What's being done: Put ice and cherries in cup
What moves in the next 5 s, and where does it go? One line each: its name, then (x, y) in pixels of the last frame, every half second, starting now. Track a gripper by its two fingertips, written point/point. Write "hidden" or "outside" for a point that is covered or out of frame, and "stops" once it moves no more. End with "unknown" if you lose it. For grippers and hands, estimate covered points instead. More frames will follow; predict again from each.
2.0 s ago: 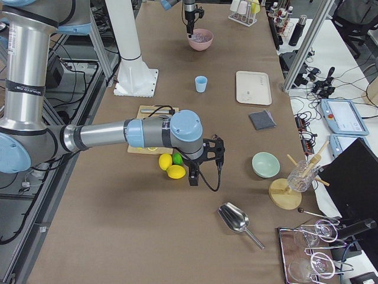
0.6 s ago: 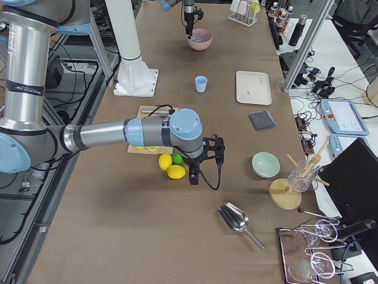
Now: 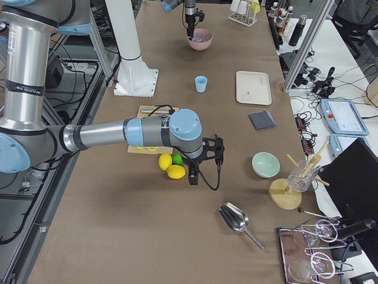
ice cube: (192, 38) (192, 38) (192, 39) (192, 39) (191, 39) (191, 39) (191, 39) (191, 39) (193, 36) (204, 29) (208, 37)
robot's left gripper: (191, 40)/(190, 43) (192, 40)/(190, 42) (191, 39)/(190, 42) (191, 39)/(190, 42) (190, 38)/(189, 42) (190, 39)/(189, 42) (190, 41)/(190, 43) (190, 42)/(190, 43) (193, 37)/(192, 38) (203, 30)/(203, 31) (212, 38)/(211, 38)

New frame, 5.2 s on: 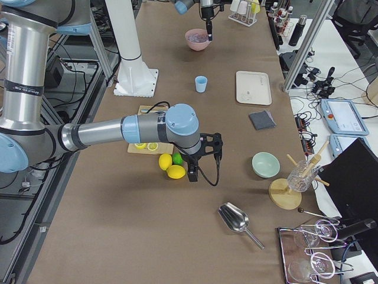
ice cube: (210, 41) (203, 68) (202, 76) hidden hidden hidden hidden hidden hidden hidden hidden
robot's left gripper: (209, 48)/(208, 49) (204, 69)/(204, 70) (202, 76)/(202, 78) (203, 75)/(202, 78) (210, 55)/(209, 59) (220, 32)/(220, 37) (225, 24)/(224, 30) stops
robot's right gripper: (196, 156)/(196, 177) (197, 156)/(197, 177) (197, 155)/(197, 177) (198, 155)/(198, 176) (211, 135)/(213, 154) (214, 122)/(218, 137) (213, 126)/(216, 139) (214, 126)/(218, 139) (216, 129)/(219, 141) (215, 131)/(219, 143) (216, 136)/(217, 142)

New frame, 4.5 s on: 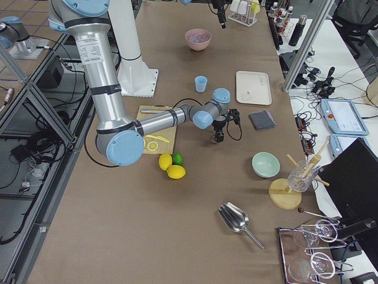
dark cherries: (214, 140) (215, 140) (216, 125) (217, 108) (218, 90) (211, 81) (202, 75) (201, 79) (201, 81) hidden hidden
robot's right gripper: (215, 131)/(219, 143) (216, 136)/(217, 142) (217, 136)/(217, 138) (220, 125)/(220, 127) (220, 94)/(220, 96) (209, 72)/(210, 74) (203, 72)/(203, 74) (200, 76)/(201, 77) (198, 77)/(198, 80) (202, 71)/(203, 81) (213, 72)/(213, 86)

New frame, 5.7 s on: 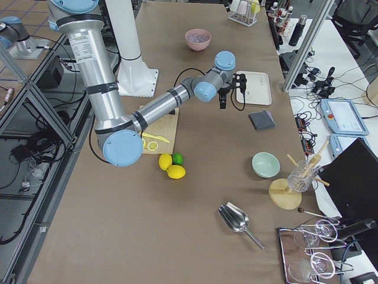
robot's left gripper: (227, 9)/(228, 14) outside outside outside outside outside outside stops
robot's right gripper: (221, 92)/(221, 107) (221, 121)/(224, 136) (211, 161)/(215, 179) (193, 189)/(193, 211) (190, 189)/(189, 212) (190, 189)/(188, 212) (195, 183)/(193, 205) (202, 176)/(201, 197) stops

